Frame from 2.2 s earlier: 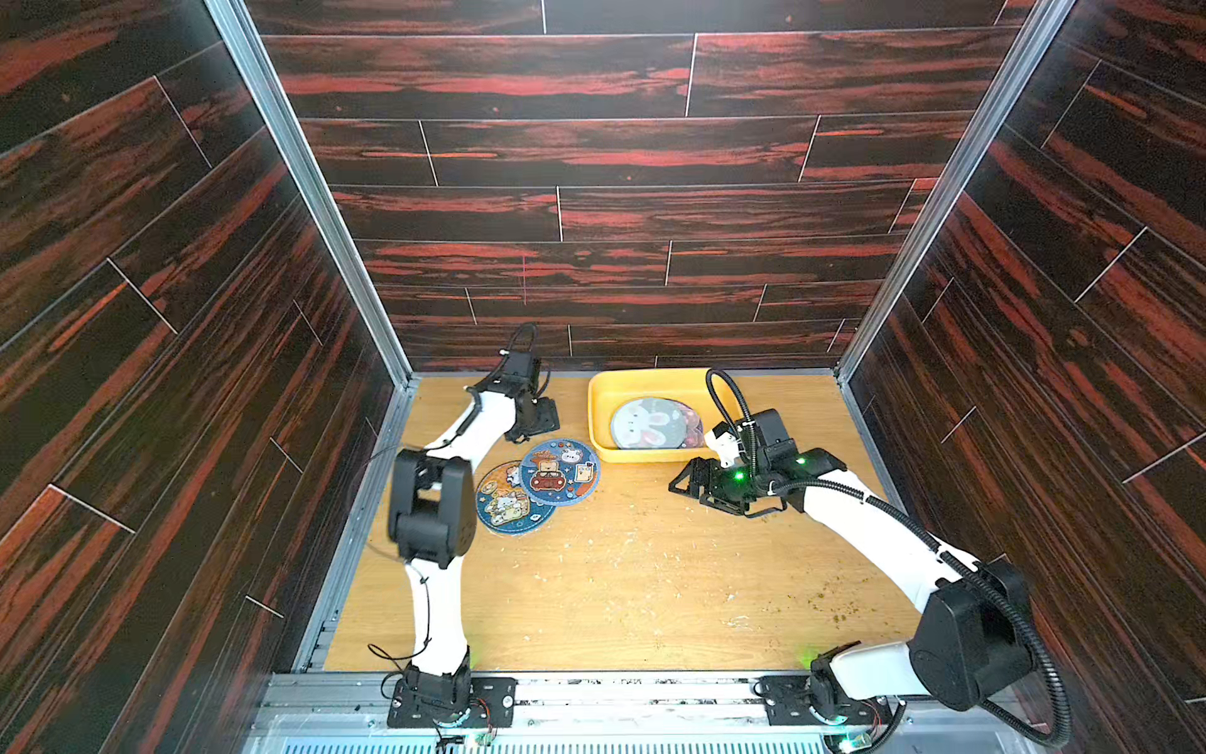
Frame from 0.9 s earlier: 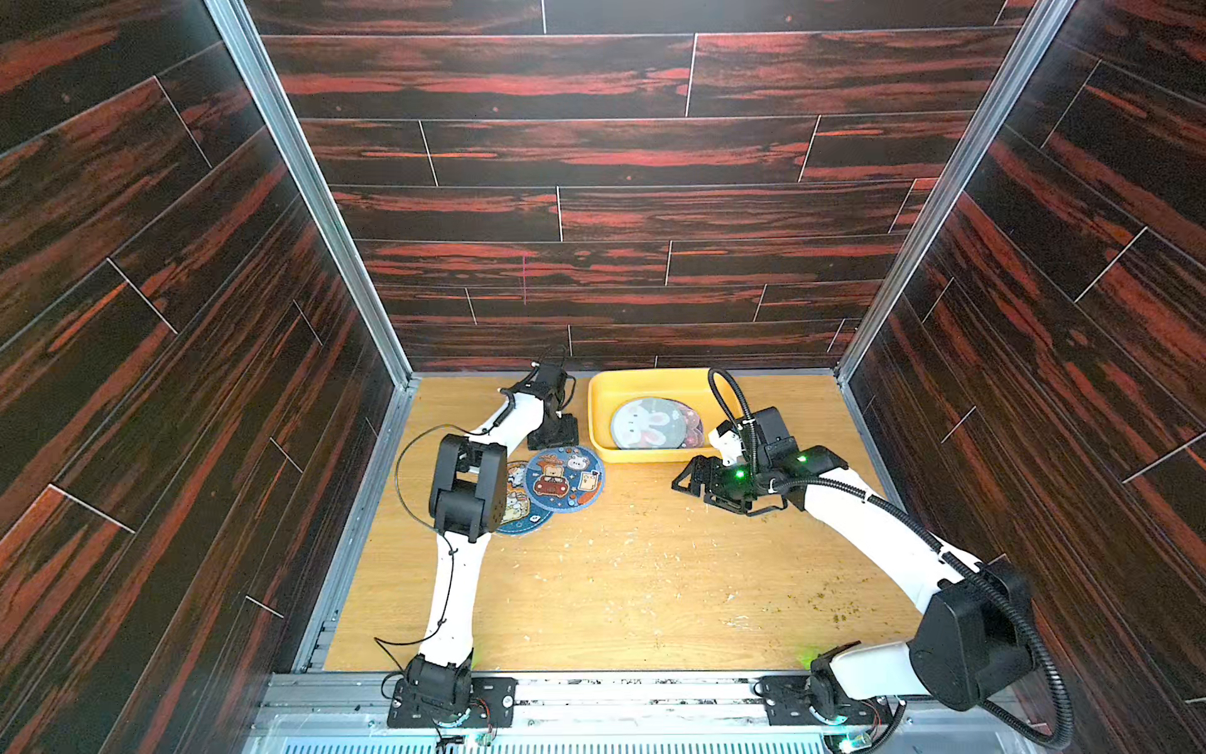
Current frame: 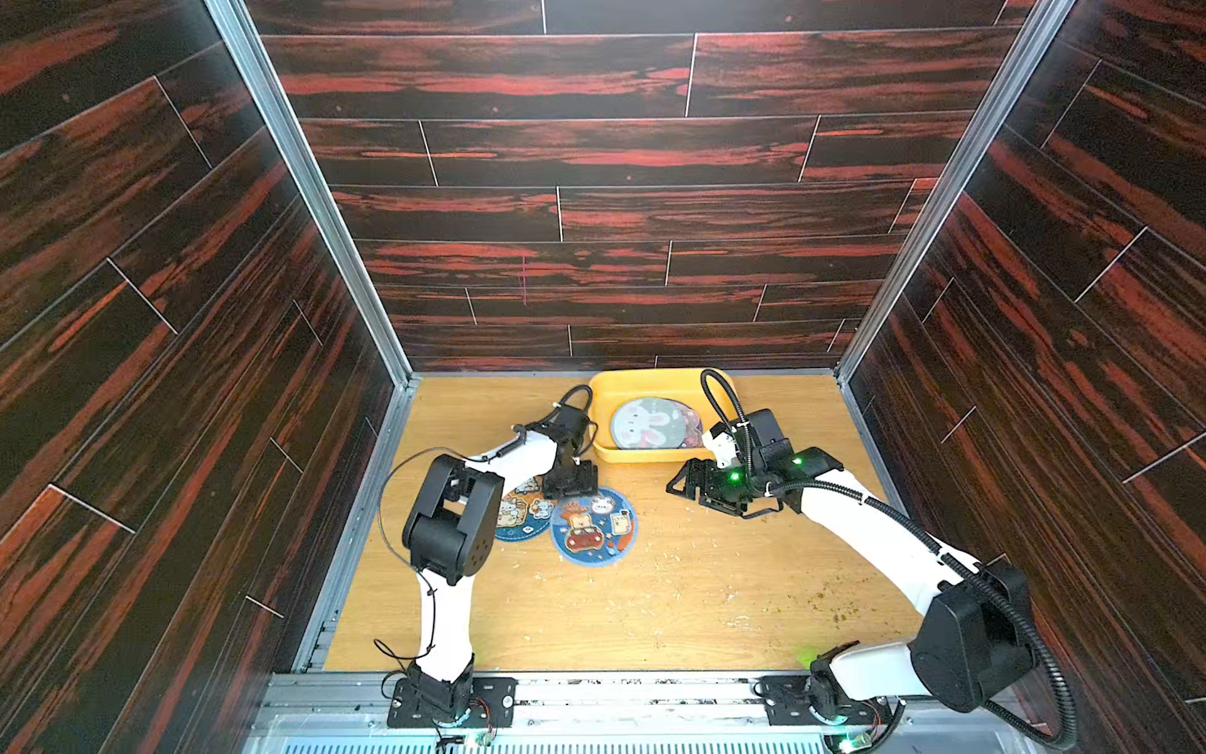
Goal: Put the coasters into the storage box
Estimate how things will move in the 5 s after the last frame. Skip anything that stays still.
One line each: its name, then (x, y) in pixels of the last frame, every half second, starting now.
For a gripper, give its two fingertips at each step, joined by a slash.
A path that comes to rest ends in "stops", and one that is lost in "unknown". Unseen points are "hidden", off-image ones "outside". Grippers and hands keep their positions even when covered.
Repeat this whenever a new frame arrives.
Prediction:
blue coaster with red car print: (594, 526) (609, 545) (609, 546) (608, 547) (607, 547) (606, 546) (606, 520) (618, 460) (660, 400) (670, 398) (659, 424)
robot's left gripper: (567, 497)/(596, 494) (561, 534)/(594, 529) (558, 546)/(590, 538) (565, 549)/(597, 540) (567, 549)/(598, 540) (579, 550)/(584, 548) (591, 513)/(594, 512) (609, 451)/(612, 451) (652, 398)/(655, 398) (668, 390)/(671, 389) (629, 426)/(642, 423)
robot's right gripper: (668, 489)/(698, 501) (655, 503)/(686, 513) (635, 537)/(667, 543) (627, 539)/(656, 543) (622, 540)/(648, 544) (620, 539)/(646, 543) (639, 541)/(669, 550) (656, 529)/(684, 541) (667, 520)/(693, 534) (678, 518)/(704, 535) (678, 519)/(705, 536)

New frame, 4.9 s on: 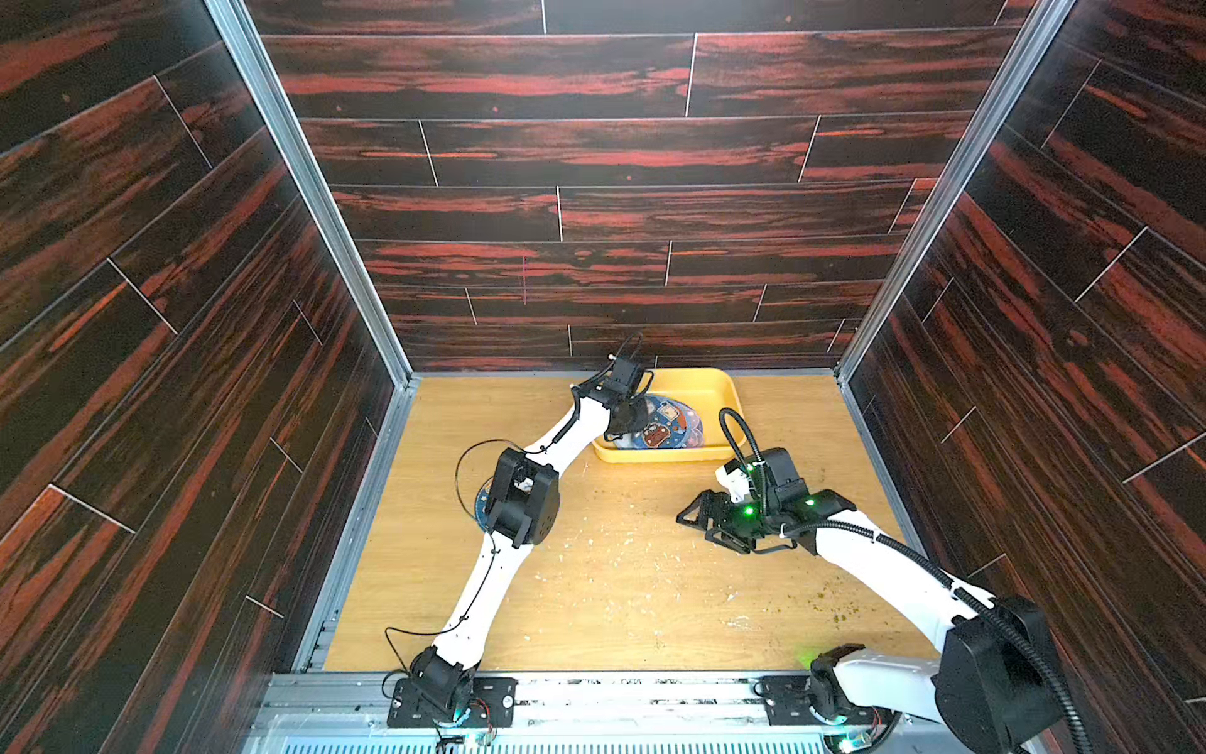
blue and orange cartoon coaster: (516, 503) (516, 503) (516, 503) (516, 503) (516, 503) (523, 504) (554, 505) (577, 507) stops
robot's left gripper: (633, 424)/(642, 422) (610, 426)/(637, 421) (535, 464)/(572, 453) (478, 481)/(518, 463) (469, 496)/(507, 478) (479, 499)/(515, 484) (513, 507)/(550, 497) (538, 527)/(577, 520) (524, 519)/(560, 509) (534, 505)/(566, 497) (538, 506)/(569, 498)
robot's right gripper: (678, 519)/(705, 536) (677, 519)/(703, 535) (672, 513)/(699, 528) (671, 511)/(698, 526) (671, 510)/(698, 525) (666, 506)/(692, 521) (660, 510)/(687, 523) (641, 497)/(668, 508) (613, 494)/(638, 500) (599, 497)/(624, 501) (596, 506)/(621, 509)

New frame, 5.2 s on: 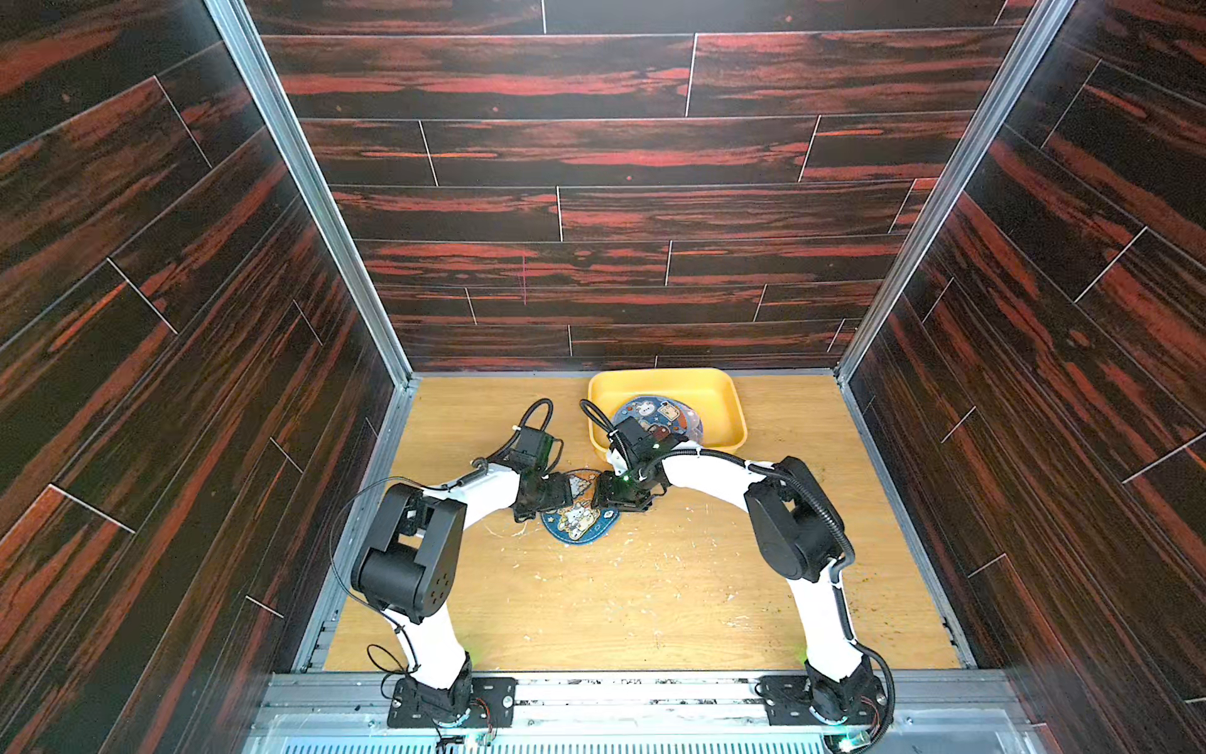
blue and orange cartoon coaster: (579, 507) (580, 509) (604, 485) (626, 428) (635, 395) (640, 408) (656, 419) stops
robot's left gripper: (541, 507)/(572, 499) (543, 509)/(574, 501) (537, 520)/(574, 508) (538, 514)/(575, 499) (535, 517)/(573, 501) (534, 516)/(572, 500) (530, 518)/(569, 502) (513, 509)/(555, 496) (479, 496)/(525, 487) (440, 490)/(487, 479) (434, 485)/(479, 473)
robot's right gripper: (593, 506)/(617, 509) (604, 510)/(605, 511) (610, 490)/(612, 490) (635, 440)/(637, 440) (641, 391)/(642, 392) (655, 410)/(657, 410) (671, 416)/(690, 419) (677, 434)/(706, 439) (693, 443)/(731, 446) (753, 453)/(795, 460) (772, 474)/(815, 479)

